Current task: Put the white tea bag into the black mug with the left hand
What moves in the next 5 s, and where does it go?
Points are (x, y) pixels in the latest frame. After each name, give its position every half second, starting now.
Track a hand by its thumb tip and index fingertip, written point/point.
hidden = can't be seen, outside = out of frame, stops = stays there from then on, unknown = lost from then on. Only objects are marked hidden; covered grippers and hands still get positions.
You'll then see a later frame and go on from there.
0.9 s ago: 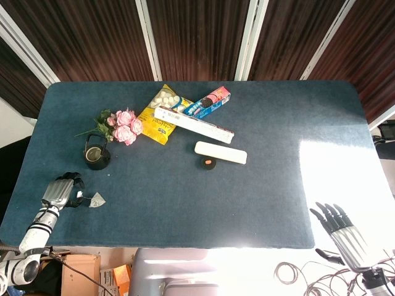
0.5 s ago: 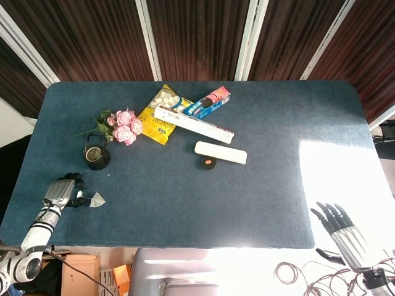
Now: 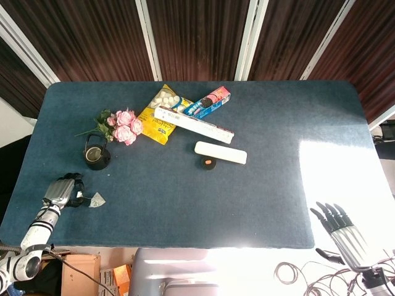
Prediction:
white tea bag: (96, 200) (96, 200) (96, 200) (96, 200) (94, 198) (93, 182) (90, 161) (86, 157) (93, 155) (94, 157) (94, 158)
left robot hand: (83, 198)/(83, 192) (82, 197)/(82, 194) (78, 197)/(78, 195) (74, 193)/(74, 191) (73, 181)/(72, 178) (73, 159)/(71, 156) (72, 142)/(70, 139) (70, 136)/(68, 133) (75, 144)/(75, 141) (81, 168)/(81, 164) (82, 202)/(83, 163)
right robot hand: (316, 249)/(310, 208) (316, 249)/(310, 208) (316, 250)/(310, 209) (315, 250)/(309, 209) (315, 250)/(309, 210) (316, 249)/(310, 209) (318, 247)/(313, 207) (320, 245)/(317, 204) (320, 245)/(317, 204) (319, 247)/(315, 206) (319, 248)/(314, 207)

